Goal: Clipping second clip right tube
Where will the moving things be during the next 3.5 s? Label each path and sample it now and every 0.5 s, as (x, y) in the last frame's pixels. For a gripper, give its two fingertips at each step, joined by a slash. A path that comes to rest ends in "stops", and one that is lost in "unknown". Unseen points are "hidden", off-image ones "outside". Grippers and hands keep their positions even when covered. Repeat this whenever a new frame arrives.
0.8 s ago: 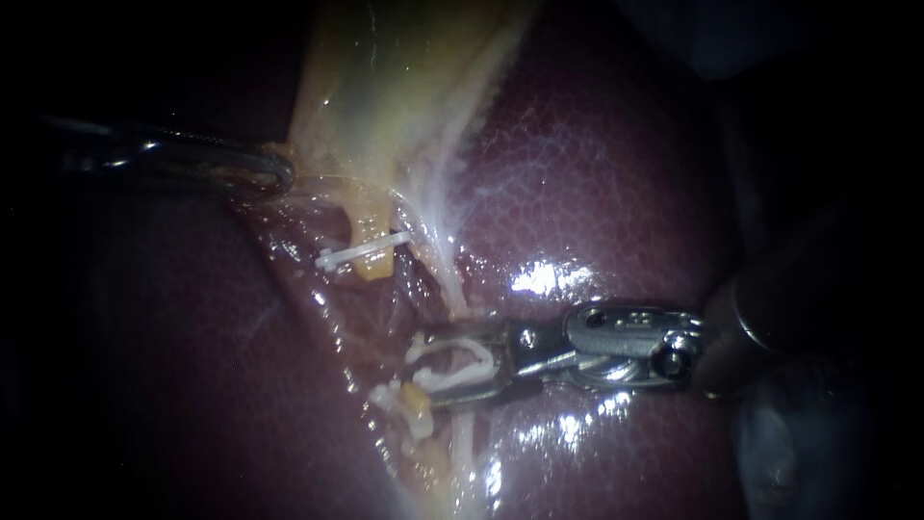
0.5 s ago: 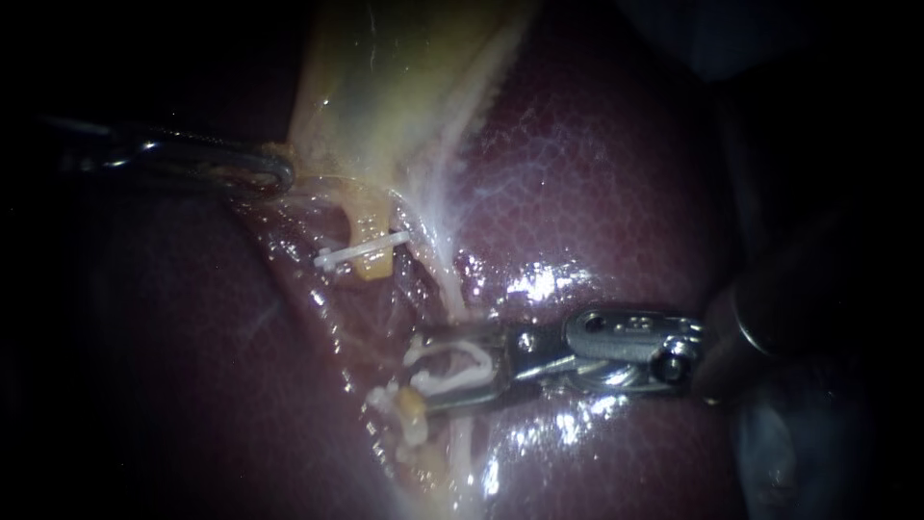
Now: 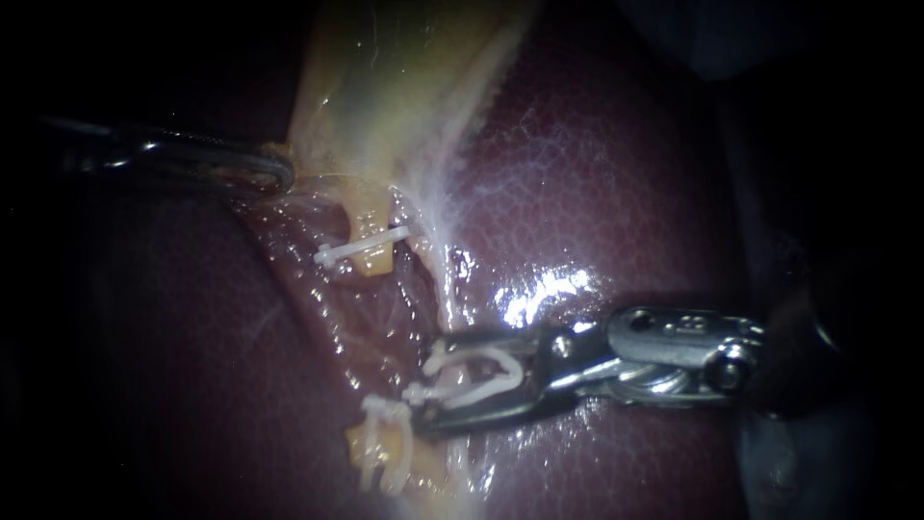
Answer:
white surgical clip: (469, 374) (474, 362) (480, 349) (454, 354) (437, 373) (431, 376) (428, 374) (424, 373)
right gripper: (430, 347)/(413, 425) (435, 336)/(424, 405) (439, 326)/(435, 385) (415, 336)/(407, 390) (396, 356)/(386, 409) (385, 361)/(377, 403) (375, 364)/(370, 391) (367, 365)/(364, 381)

